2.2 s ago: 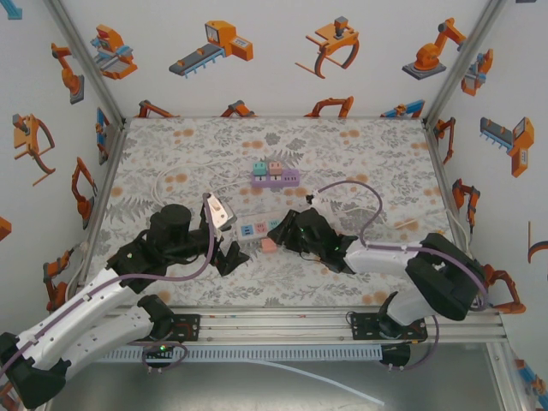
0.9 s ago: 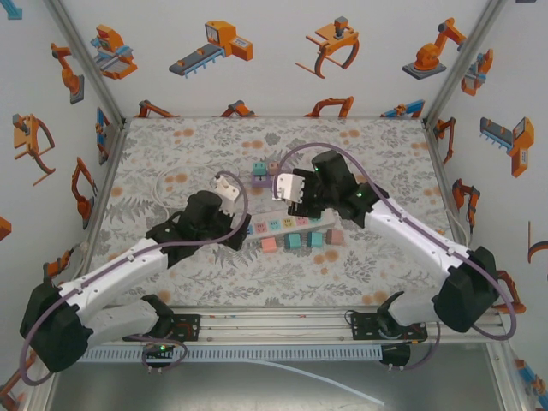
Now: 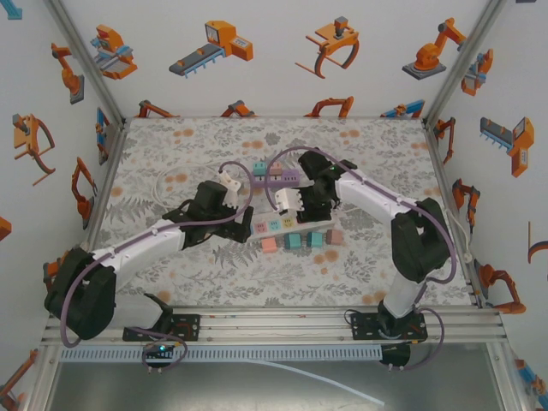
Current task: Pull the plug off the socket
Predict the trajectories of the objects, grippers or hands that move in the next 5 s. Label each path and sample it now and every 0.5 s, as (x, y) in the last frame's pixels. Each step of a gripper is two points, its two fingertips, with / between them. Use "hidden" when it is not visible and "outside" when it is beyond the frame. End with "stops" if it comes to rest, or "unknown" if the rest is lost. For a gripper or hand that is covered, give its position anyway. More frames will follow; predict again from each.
green cube plug: hidden hidden (314, 212) (314, 210) (313, 208) hidden (293, 199) (269, 225) (248, 243) stops
robot's left gripper: (228, 210)/(254, 220) (233, 213)/(258, 222) (237, 213)/(261, 221) (238, 212)/(262, 221) (237, 212)/(261, 220) (231, 196)/(257, 205) (207, 199)/(236, 214) (205, 229)/(228, 252) (205, 236)/(225, 262) stops
robot's right gripper: (303, 220)/(300, 205) (302, 218)/(300, 209) (301, 216)/(299, 207) (300, 212)/(299, 204) (300, 211)/(298, 202) (296, 190)/(297, 181) (293, 181)/(300, 177) (263, 208)/(270, 209) (244, 223)/(251, 224) (239, 226)/(246, 227) (242, 227)/(252, 228)

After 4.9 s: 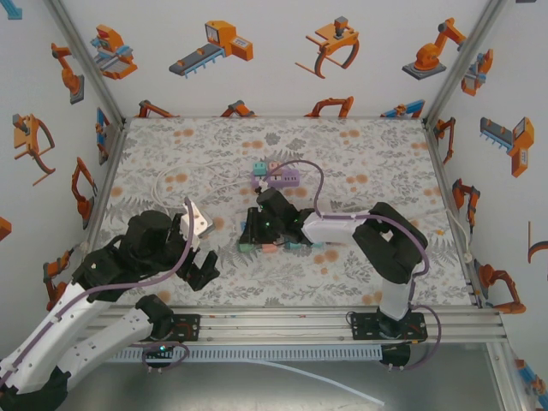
dusty pink cube plug: (275, 168) (275, 168) (275, 168) (275, 168) (275, 168) (269, 171) (257, 184) (256, 188) stops
teal cube plug: (259, 168) (259, 168) (259, 168) (259, 168) (259, 168) (253, 171) (241, 185) stops
purple power strip: (276, 178) (276, 178) (276, 178) (276, 178) (276, 178) (270, 181) (258, 194) (257, 198) stops
robot's left gripper: (205, 234)/(225, 260) (204, 234)/(225, 260) (204, 222)/(229, 244) (214, 179)/(243, 186) (218, 143)/(242, 138) (222, 164)/(241, 157) (207, 185)/(226, 176) (201, 184)/(222, 176) (209, 185)/(230, 181) (212, 188)/(232, 184) (213, 189)/(234, 186)
robot's right gripper: (242, 226)/(250, 227) (246, 226)/(256, 227) (256, 208)/(268, 207) (307, 152)/(320, 158) (297, 153)/(309, 157) (286, 160)/(296, 163) (273, 173)/(283, 174) (276, 173)/(288, 174) (262, 174)/(269, 161) (249, 191)/(251, 176) (246, 190)/(247, 178)

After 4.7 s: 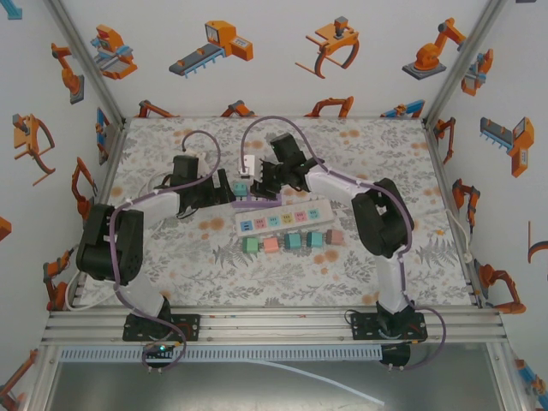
dusty pink cube plug: (256, 188) (256, 188) (256, 186) (256, 183) (256, 181) (276, 186) (296, 197) (312, 229) (316, 258) stops
robot's left gripper: (212, 189)/(233, 185) (214, 188)/(235, 185) (216, 187)/(236, 184) (216, 187)/(236, 184) (215, 187)/(236, 184) (218, 174)/(241, 174) (237, 181)/(254, 193) (261, 225)/(264, 260) (262, 232)/(264, 268) (261, 229)/(264, 265) (259, 228)/(264, 262)
robot's right gripper: (247, 190)/(248, 175) (247, 191)/(248, 180) (247, 189)/(247, 180) (245, 186)/(246, 178) (245, 182)/(247, 174) (261, 166)/(267, 159) (301, 179)/(309, 179) (323, 214)/(330, 217) (322, 241)/(327, 246) (320, 241)/(328, 248) (325, 242)/(334, 249)

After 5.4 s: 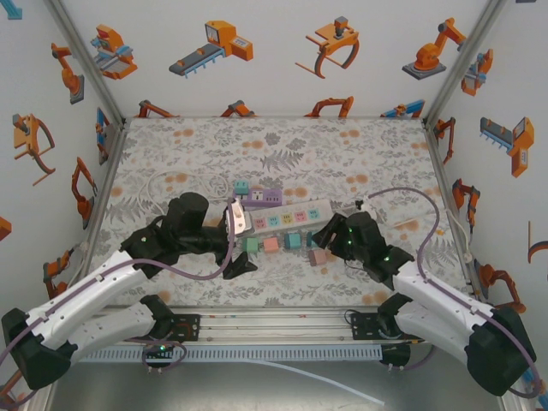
robot's left gripper: (257, 226)/(263, 261) (237, 206)/(257, 234) (194, 186)/(223, 190) (190, 191)/(216, 183) (203, 190)/(225, 181) (209, 191)/(228, 184) (214, 191)/(230, 185) (215, 191)/(230, 185) (214, 191)/(230, 185) (215, 192)/(230, 186) (214, 196)/(231, 190)
robot's right gripper: (322, 224)/(335, 231) (296, 191)/(311, 184) (246, 171)/(256, 155) (232, 179)/(238, 164) (232, 185)/(235, 176) (232, 186)/(233, 179) (232, 186)/(233, 179) (232, 186)/(233, 178) (232, 185)/(234, 178) (233, 181)/(235, 173) (234, 171)/(238, 163)

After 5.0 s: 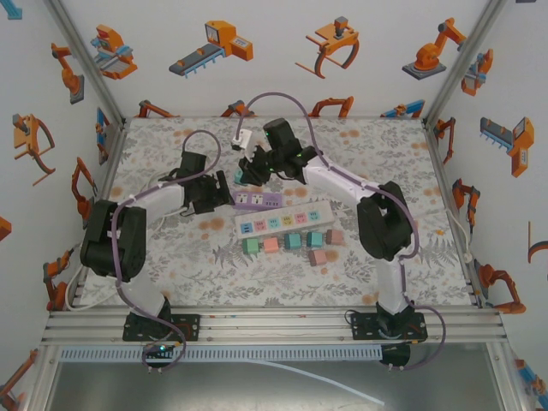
teal cube plug: (242, 177) (263, 190) (284, 203) (293, 218) (293, 235) (293, 252) (295, 260) stops
robot's left gripper: (214, 196)/(231, 190) (225, 180)/(243, 180) (243, 200)/(257, 219) (248, 222)/(256, 258) (258, 237)/(259, 274) (256, 235)/(258, 272) (255, 234)/(258, 270) (247, 225)/(256, 260) (205, 196)/(235, 214) (150, 201)/(184, 200) (142, 206)/(174, 201)
robot's right gripper: (234, 171)/(238, 163) (260, 157)/(267, 154) (293, 179)/(300, 180) (297, 226)/(303, 228) (299, 239)/(306, 242) (295, 242)/(303, 246) (301, 244)/(312, 250) (315, 215)/(334, 218) (367, 184)/(399, 192) (383, 195)/(412, 204) (377, 189)/(406, 196)

